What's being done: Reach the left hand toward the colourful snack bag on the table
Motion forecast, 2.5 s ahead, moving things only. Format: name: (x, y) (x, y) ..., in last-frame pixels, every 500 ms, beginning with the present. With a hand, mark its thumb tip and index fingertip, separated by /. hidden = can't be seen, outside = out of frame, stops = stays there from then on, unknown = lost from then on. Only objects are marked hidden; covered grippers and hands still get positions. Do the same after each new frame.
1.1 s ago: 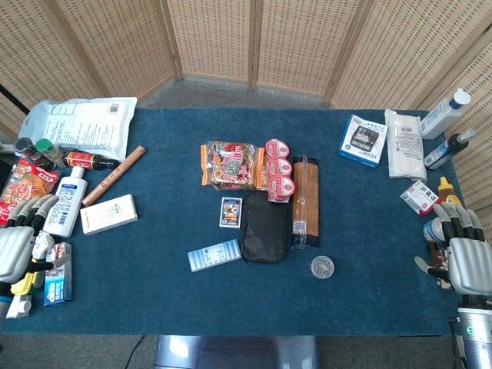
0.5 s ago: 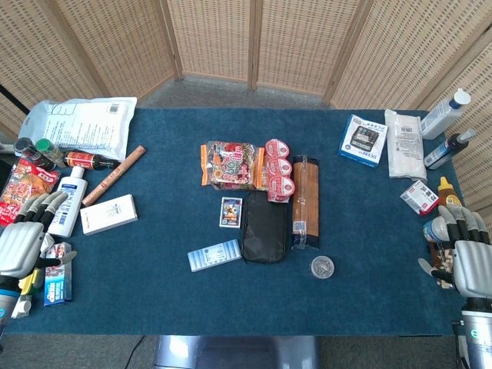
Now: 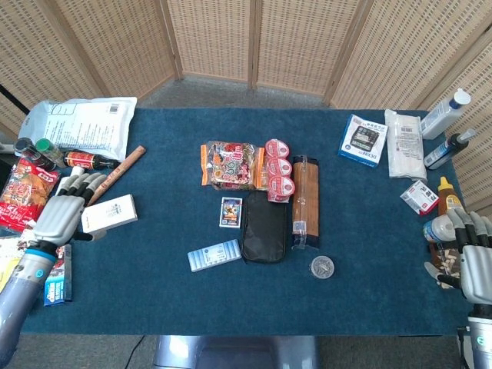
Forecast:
colourful snack bag with orange ends: (232, 165) (232, 165) (232, 165) (233, 166) (232, 165) (221, 156)
left robot hand: (105, 233)/(105, 176) (158, 210)/(165, 159) (194, 198)/(204, 149) (218, 194)/(228, 151) (228, 188)/(233, 152) (214, 172)/(214, 139)
right robot hand: (426, 264)/(448, 210) (446, 278)/(476, 225) (462, 288)/(490, 235) (479, 298)/(490, 245) outside (482, 300)/(490, 248)

